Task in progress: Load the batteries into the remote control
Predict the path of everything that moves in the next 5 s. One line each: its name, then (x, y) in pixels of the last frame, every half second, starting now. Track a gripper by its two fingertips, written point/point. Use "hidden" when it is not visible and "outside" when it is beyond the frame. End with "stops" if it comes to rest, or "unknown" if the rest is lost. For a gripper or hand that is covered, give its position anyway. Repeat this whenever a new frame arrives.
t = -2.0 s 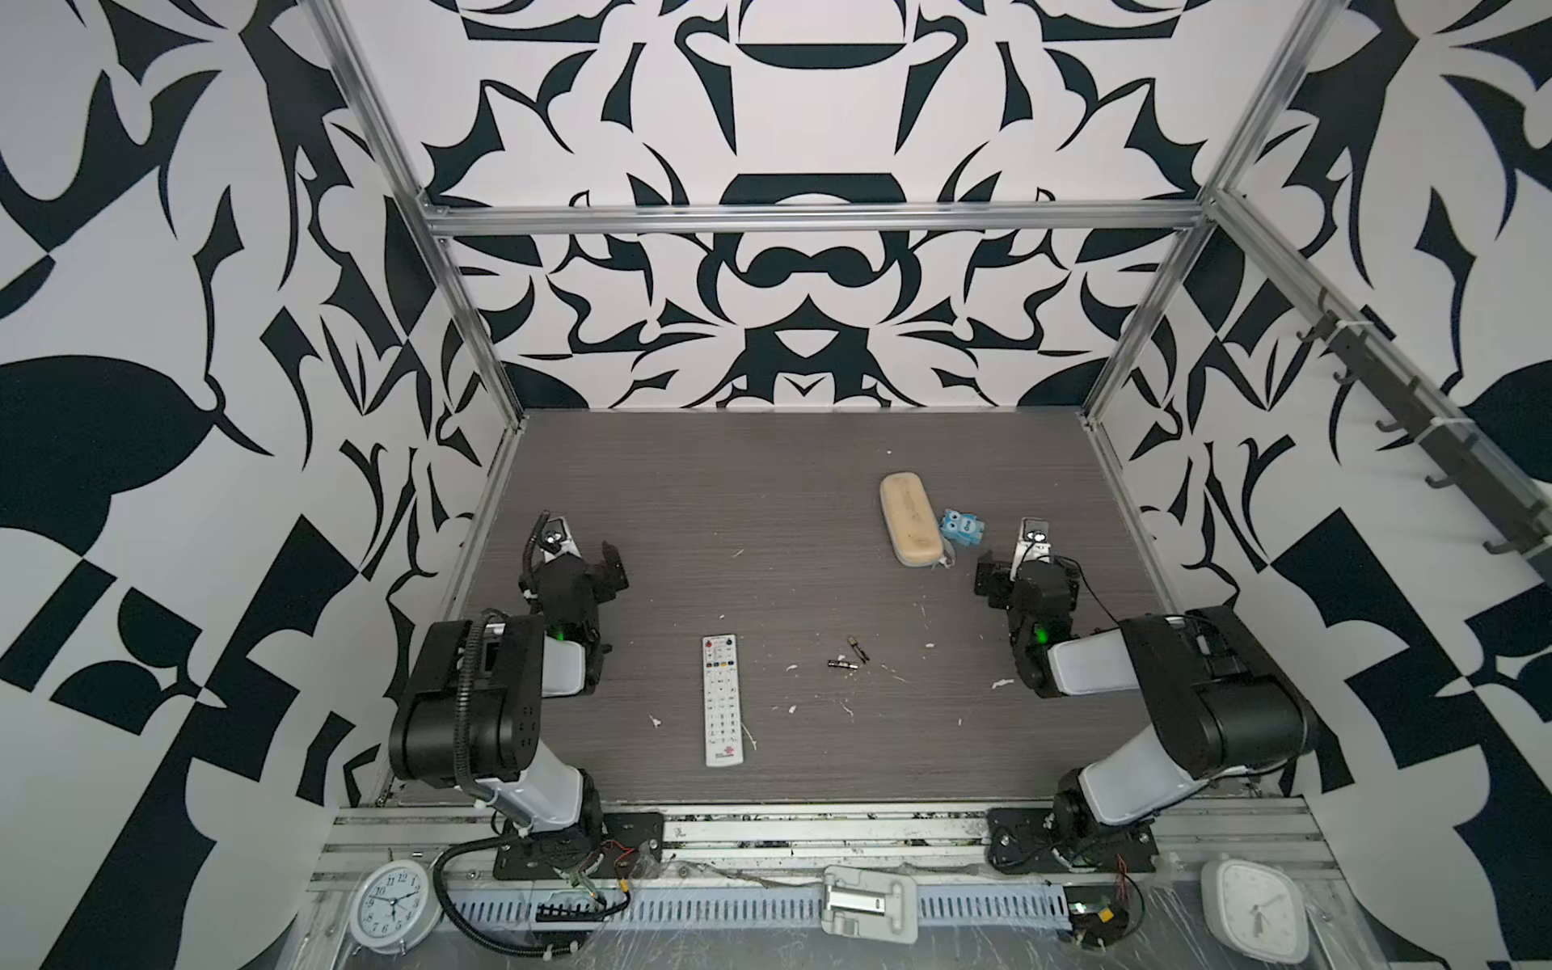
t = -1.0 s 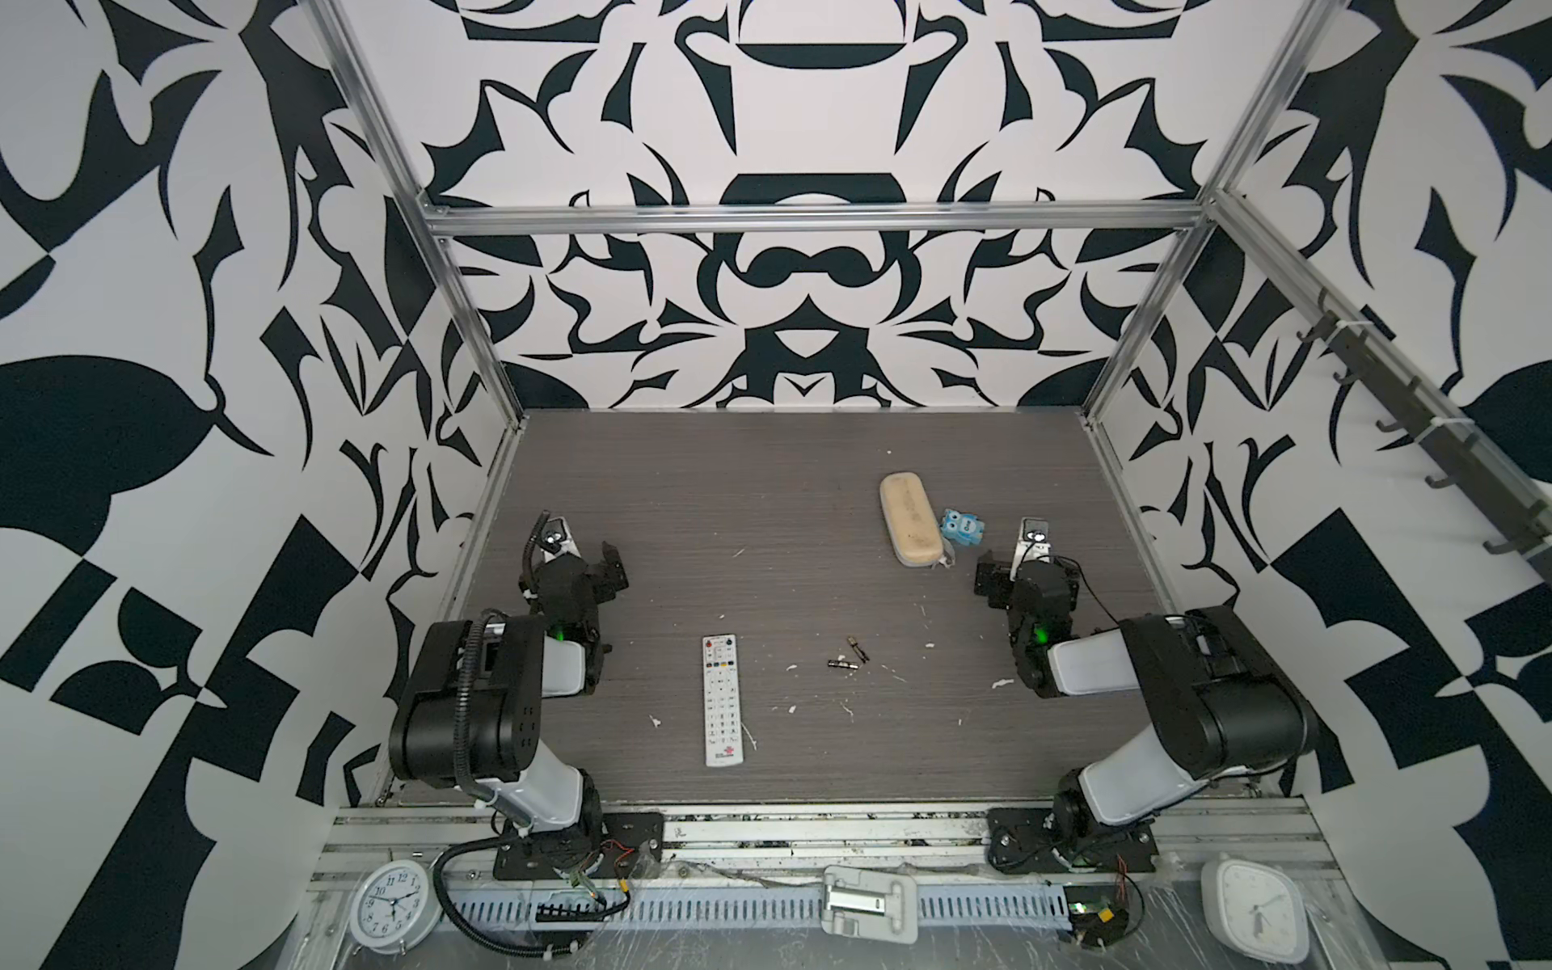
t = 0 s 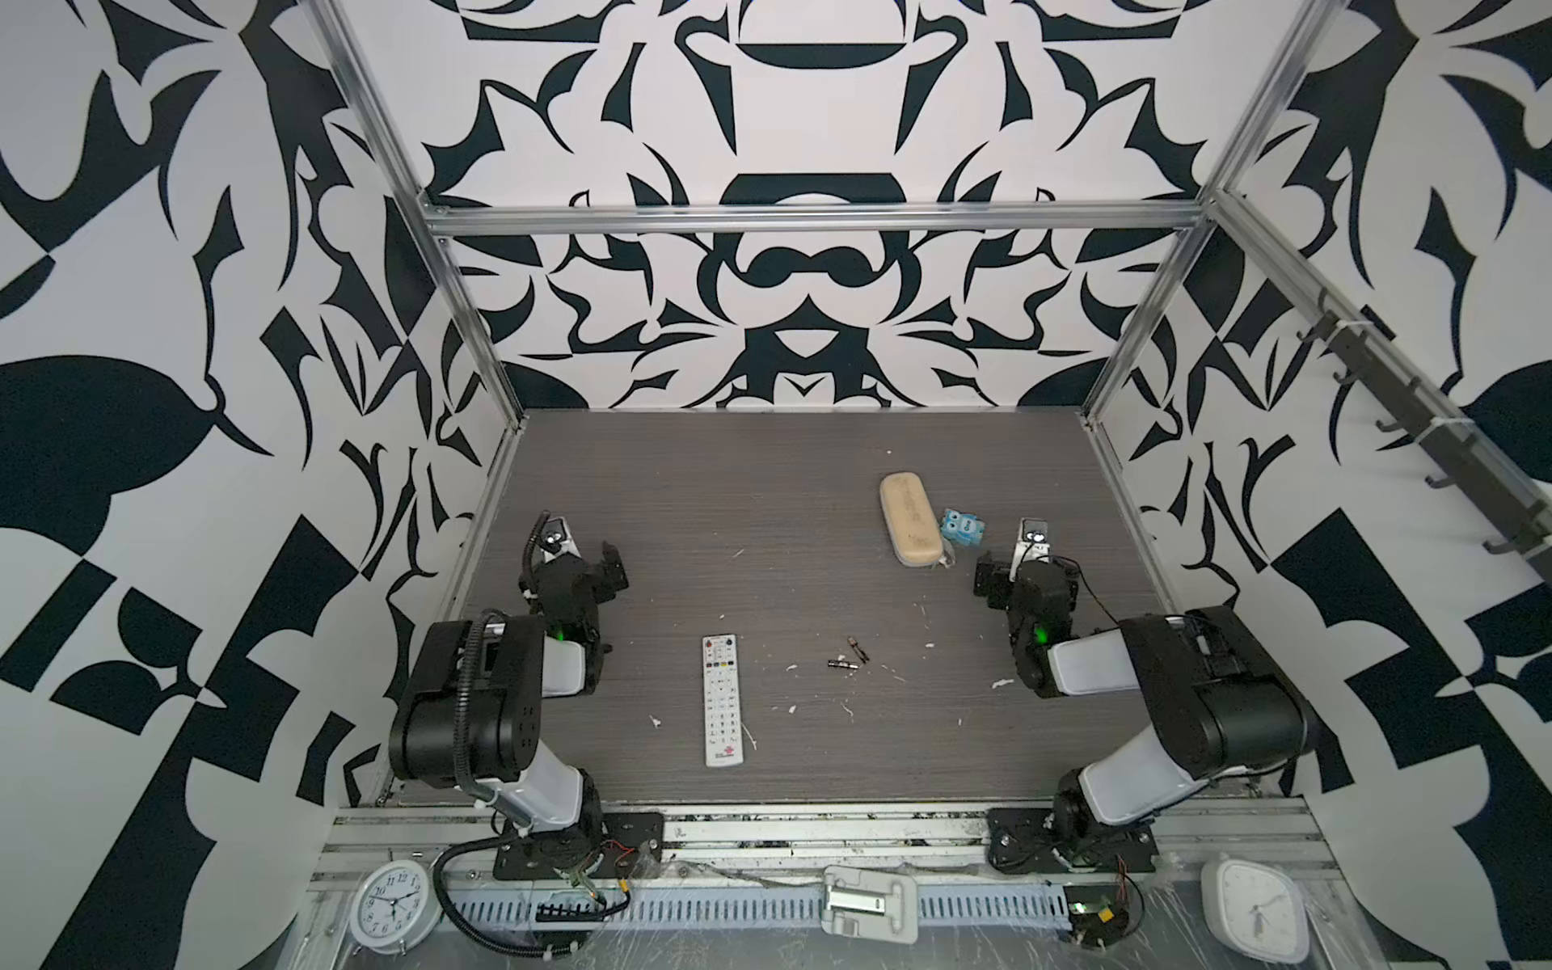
white remote control: (720, 701) (720, 701) (720, 701) (720, 701) (720, 701) (720, 701) (720, 701) (720, 701) (723, 701) (736, 676) (757, 622)
robot's left gripper: (542, 563)/(602, 545) (542, 564)/(602, 546) (545, 563)/(605, 545) (540, 535)/(602, 518) (556, 550)/(613, 516) (616, 626)/(674, 592) (666, 668)/(729, 640) (684, 679)/(746, 658) (698, 677)/(747, 663) (708, 664)/(740, 655) (742, 539)/(775, 533)
robot's right gripper: (991, 555)/(1054, 561) (991, 555)/(1053, 561) (988, 557)/(1050, 562) (990, 541)/(1056, 545) (929, 532)/(998, 533) (879, 584)/(947, 578) (861, 624)/(922, 607) (869, 637)/(926, 617) (880, 641)/(939, 622) (883, 638)/(940, 620) (866, 609)/(916, 584)

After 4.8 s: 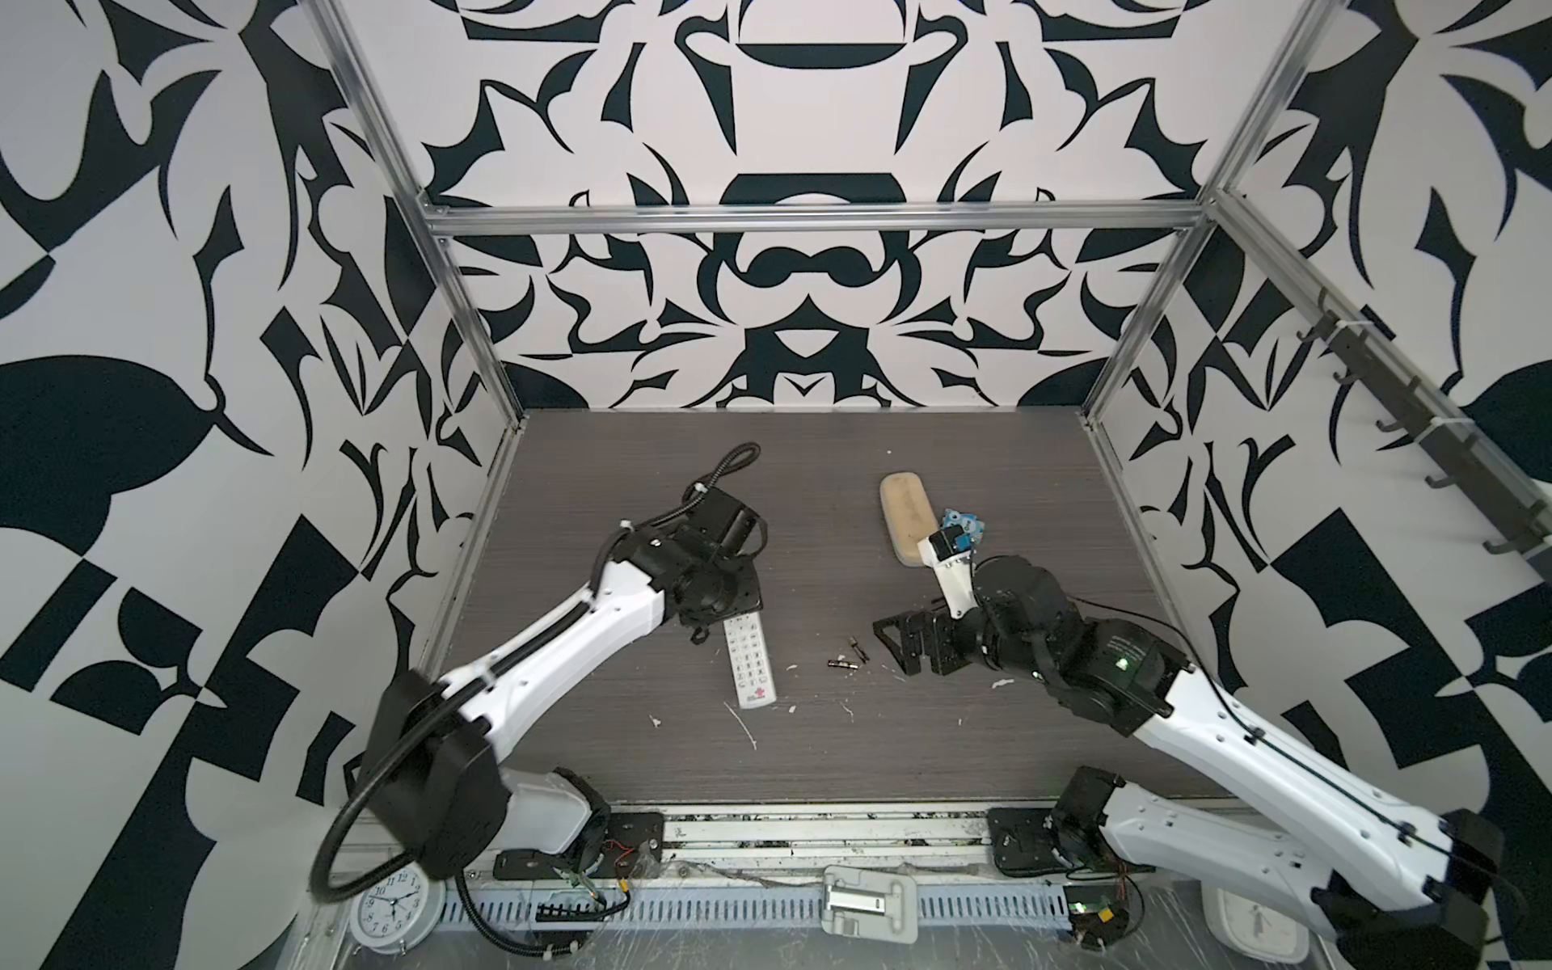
white remote control: (744, 638) (776, 598) (808, 558) (828, 532) (831, 525) (834, 518) (836, 514) (848, 506) (891, 489) (904, 472) (898, 477)
robot's left gripper: (724, 606)/(757, 597) (773, 498)/(803, 495) (808, 489)/(832, 487) (814, 487)/(837, 485) (823, 474)/(844, 472) (824, 471)/(845, 469) (824, 469)/(845, 467) (830, 462)/(857, 460) (761, 447)/(813, 425) (799, 452)/(852, 424) (824, 433)/(873, 409)
robot's right gripper: (876, 628)/(931, 607) (826, 578)/(863, 553) (816, 577)/(840, 547) (811, 572)/(824, 547) (819, 587)/(825, 562) (828, 589)/(825, 562) (828, 582)/(823, 564) (834, 572)/(834, 559) (881, 533)/(907, 515) stops

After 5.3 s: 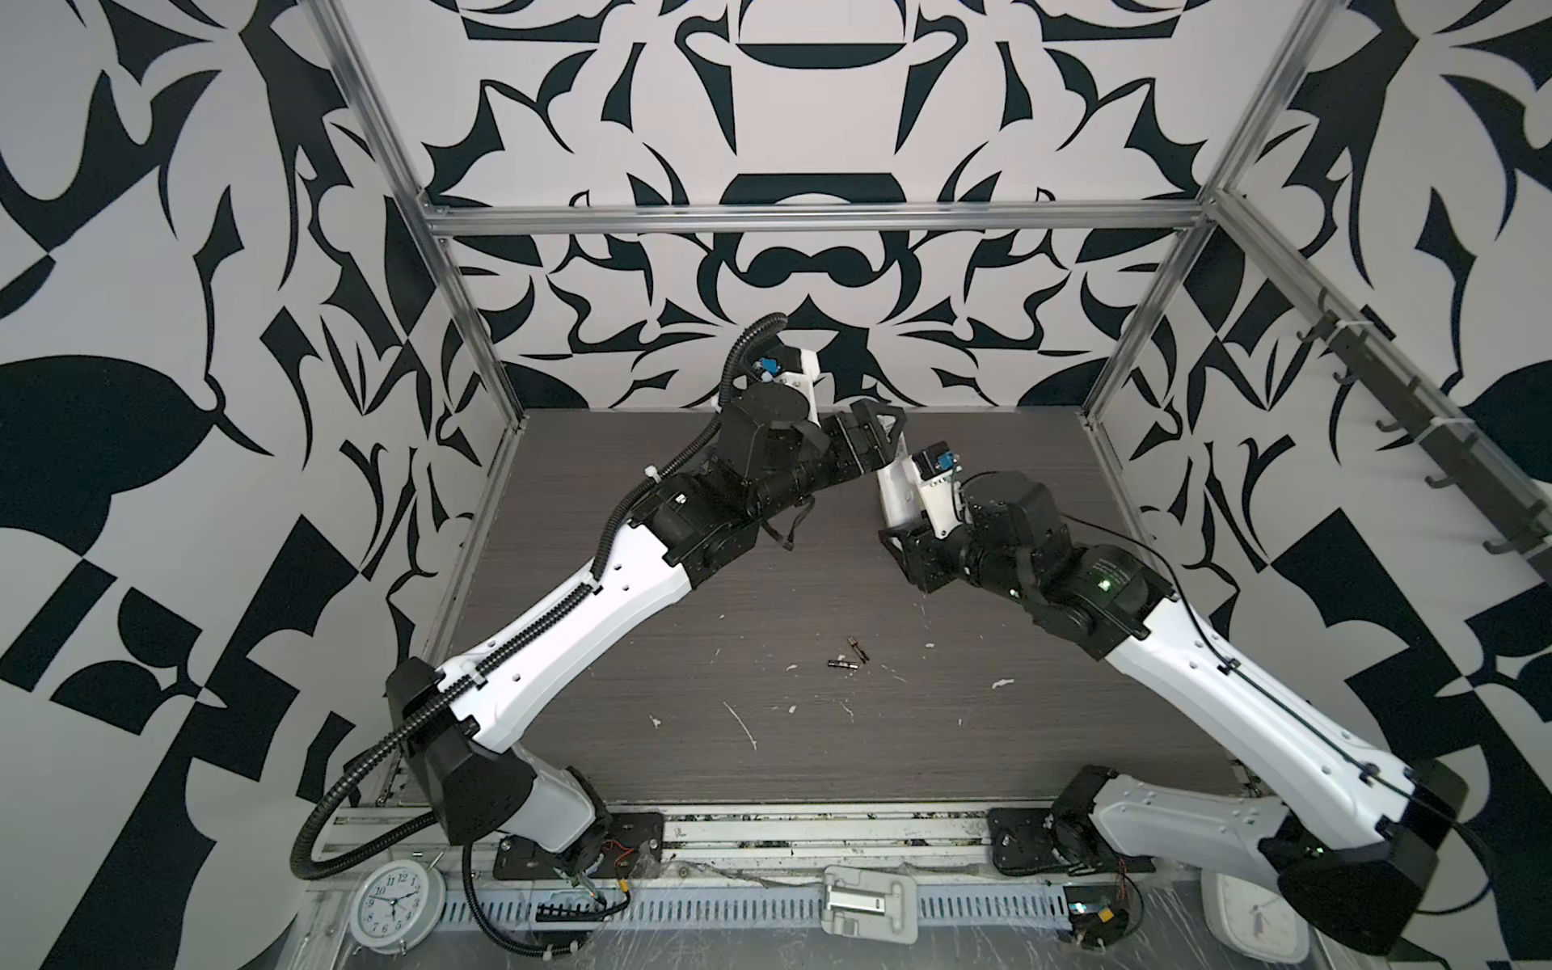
white remote control: (895, 480) (890, 483) (877, 487) (855, 487) (816, 485) (798, 473) (792, 460) (784, 470) (768, 480) stops
robot's left gripper: (850, 433)/(901, 413) (864, 446)/(898, 432) (870, 449)/(882, 445) (855, 442)/(867, 439) (808, 438)/(821, 436) (790, 422)/(804, 423) (782, 411)/(796, 410) (765, 432)/(778, 429) (745, 441)/(757, 438) (736, 438)/(748, 433) (750, 432)/(760, 428)
robot's right gripper: (882, 534)/(912, 519) (876, 538)/(906, 522) (870, 544)/(899, 527) (857, 540)/(891, 520) (857, 506)/(899, 505) (872, 461)/(891, 509) (848, 437)/(863, 497) (821, 445)/(842, 502) (799, 470)/(828, 521) (788, 478)/(818, 528) (783, 476)/(812, 523)

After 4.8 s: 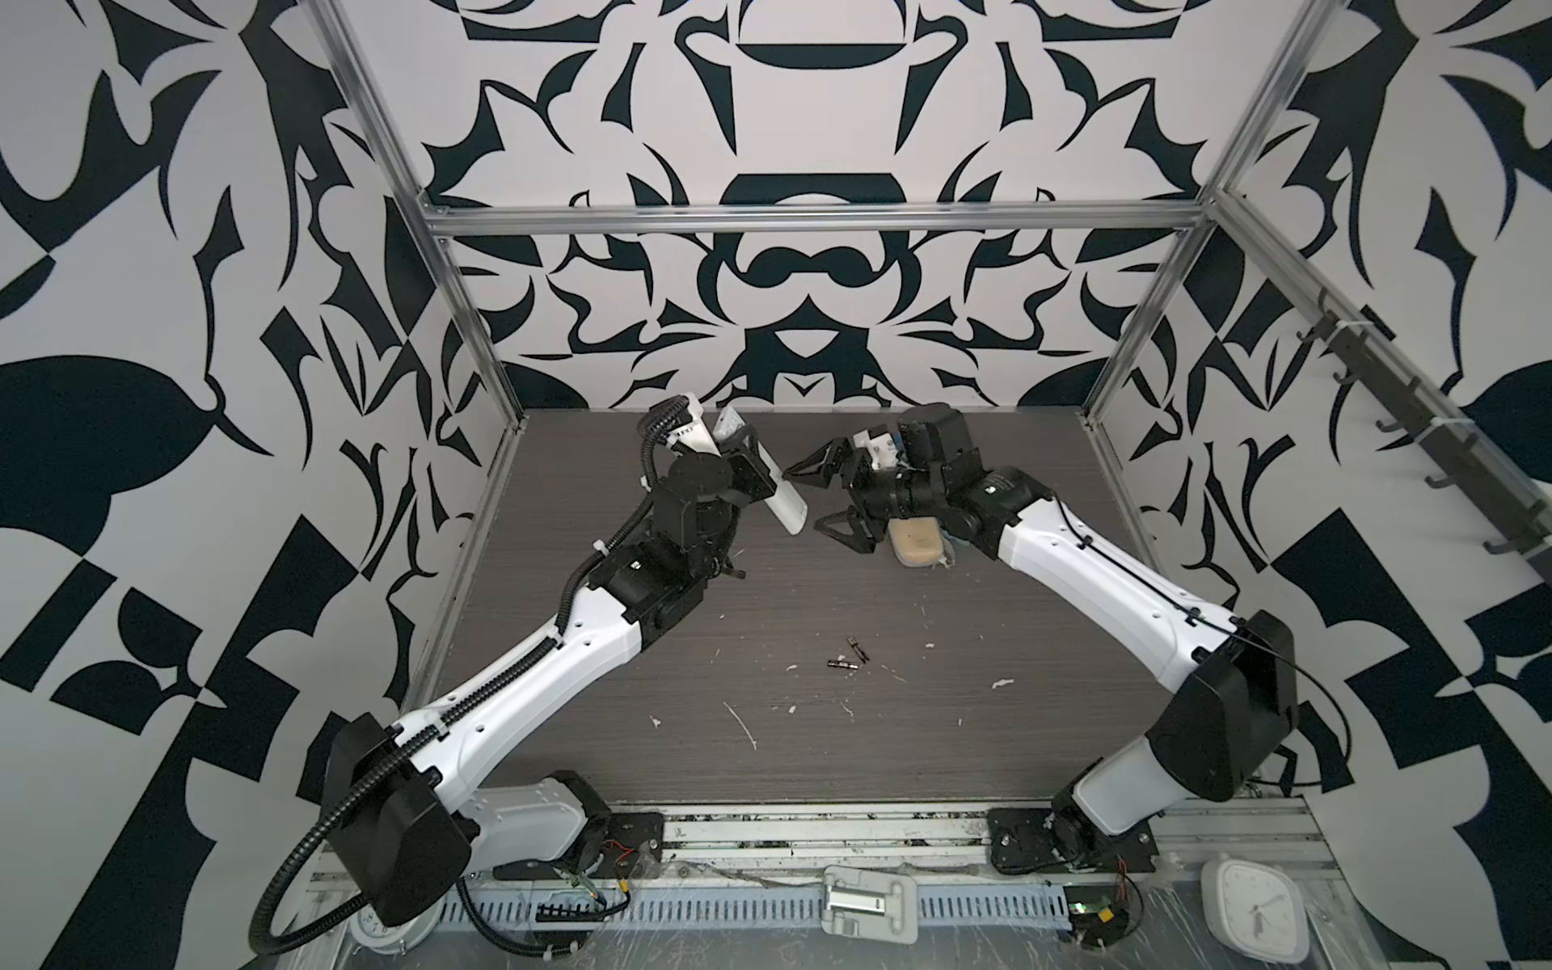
white remote control: (764, 470) (771, 474) (775, 477) (778, 479) (781, 483) (786, 490) (781, 483) (779, 484) (783, 491) (783, 495) (771, 478)
robot's left gripper: (741, 433)/(753, 428) (752, 434)/(763, 430) (760, 440)/(772, 436) (764, 441)/(774, 437) (769, 443)/(780, 440) (773, 450)/(784, 447) (766, 445)/(777, 442) (765, 444)/(776, 441) (767, 450)/(779, 447) (767, 452)/(779, 450) (758, 439)/(770, 436)
robot's right gripper: (785, 476)/(814, 525) (784, 483)/(810, 523) (786, 491)/(812, 529) (786, 490)/(814, 529) (794, 485)/(821, 525) (795, 486)/(822, 525) (793, 487)/(821, 527) (792, 491)/(819, 530) (795, 499)/(822, 532) (796, 503)/(825, 532) (805, 526)/(838, 553)

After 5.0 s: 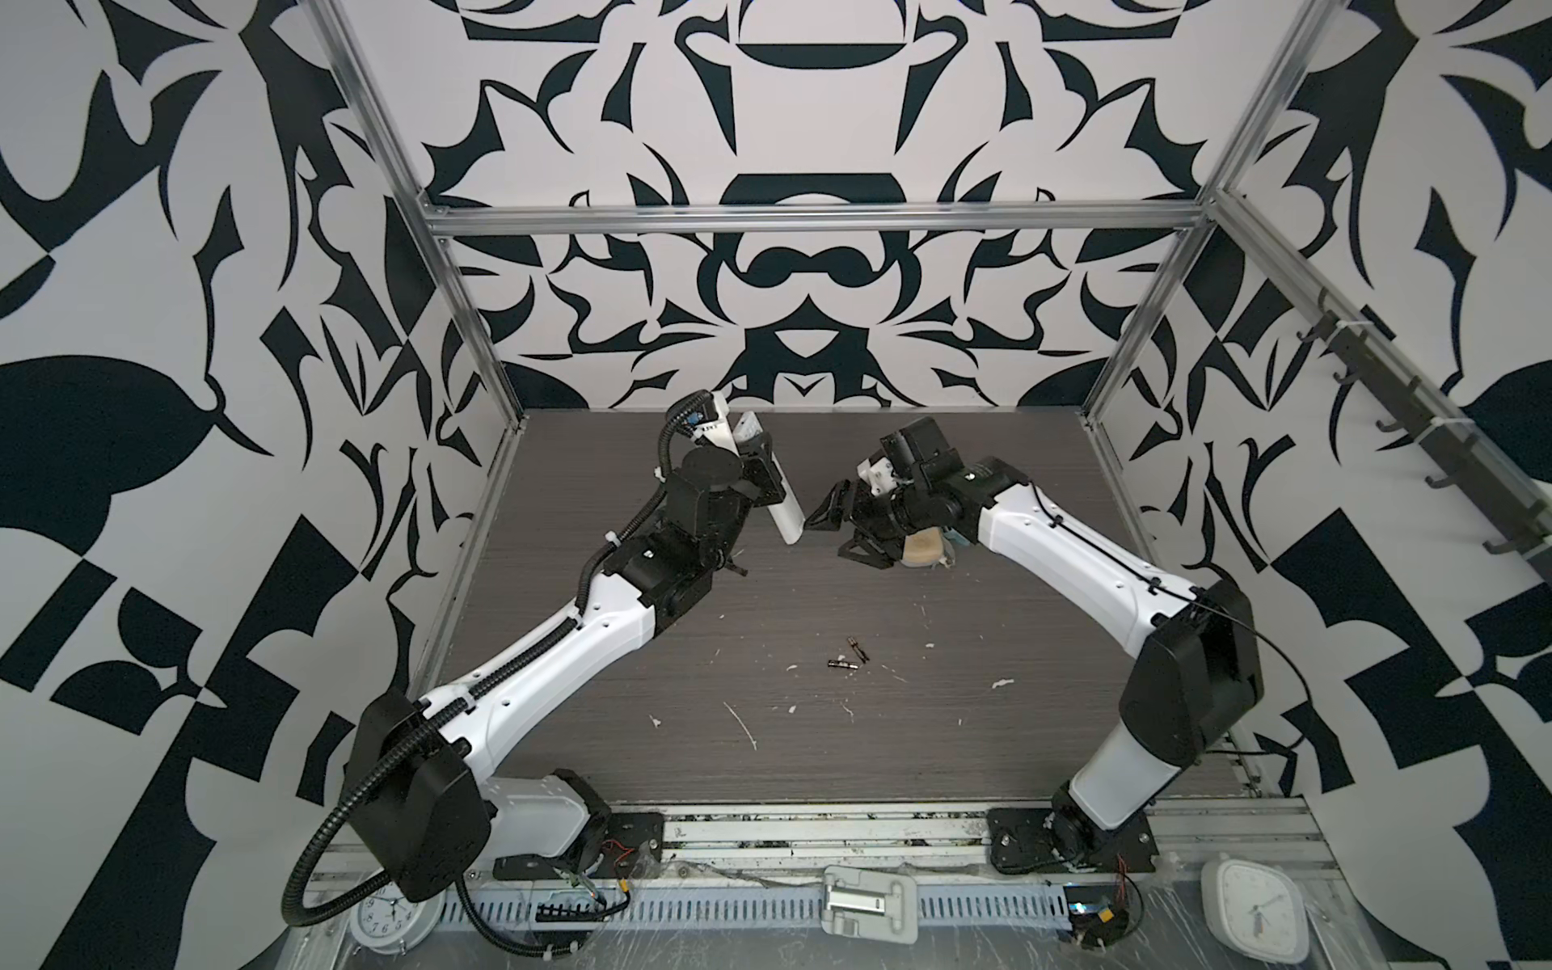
robot's right gripper: (805, 526)/(838, 553) (791, 473)/(826, 518) (789, 473)/(821, 518) (790, 480)/(822, 522) (792, 494)/(829, 528) (796, 501)/(833, 531) (813, 532)/(852, 559) (808, 499)/(849, 540) (800, 462)/(832, 512) (790, 469)/(821, 517) (788, 474)/(817, 517)

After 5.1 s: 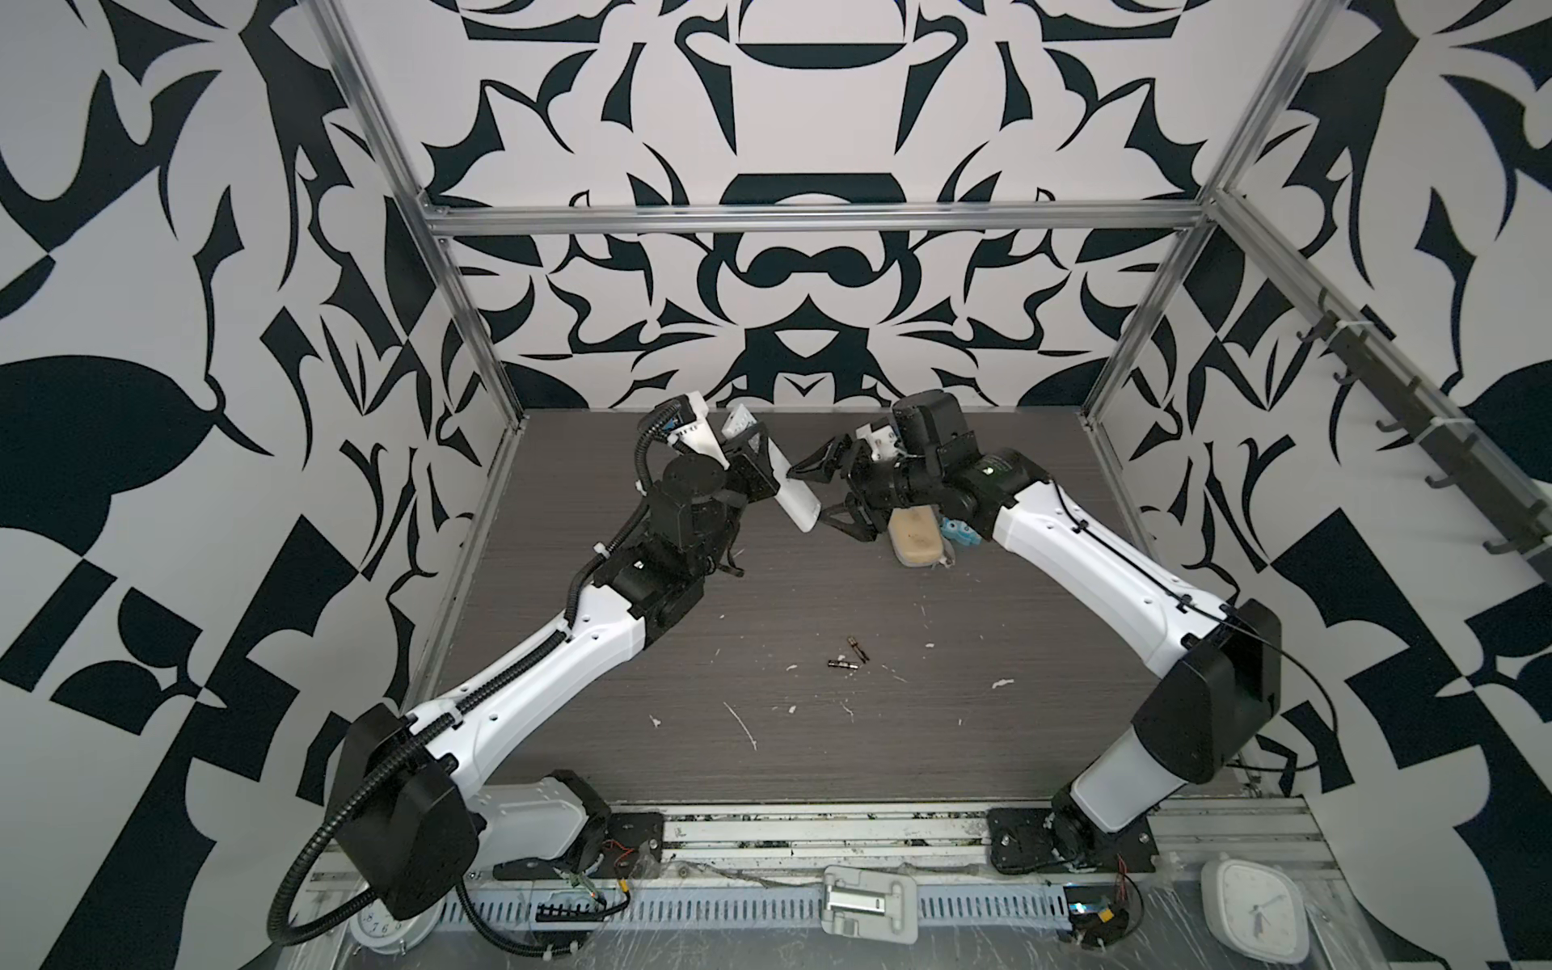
white remote control: (774, 468) (778, 470) (781, 471) (781, 473) (786, 477) (791, 485) (791, 495) (788, 502) (786, 507) (782, 491) (781, 490)
robot's left gripper: (756, 431)/(767, 427) (762, 433)/(772, 428) (762, 433)/(773, 428) (764, 434)/(774, 429) (774, 436)/(784, 433) (782, 445)/(792, 443) (785, 454)/(795, 452) (781, 460)/(792, 459) (780, 464)/(792, 463) (774, 449)/(786, 448) (769, 444)/(781, 443)
robot's right gripper: (788, 475)/(816, 516) (795, 481)/(822, 517) (792, 477)/(823, 518) (792, 477)/(822, 518) (797, 485)/(825, 521) (802, 495)/(825, 524) (805, 506)/(826, 532) (803, 512)/(825, 537) (806, 513)/(828, 537) (814, 513)/(845, 543) (804, 485)/(840, 526)

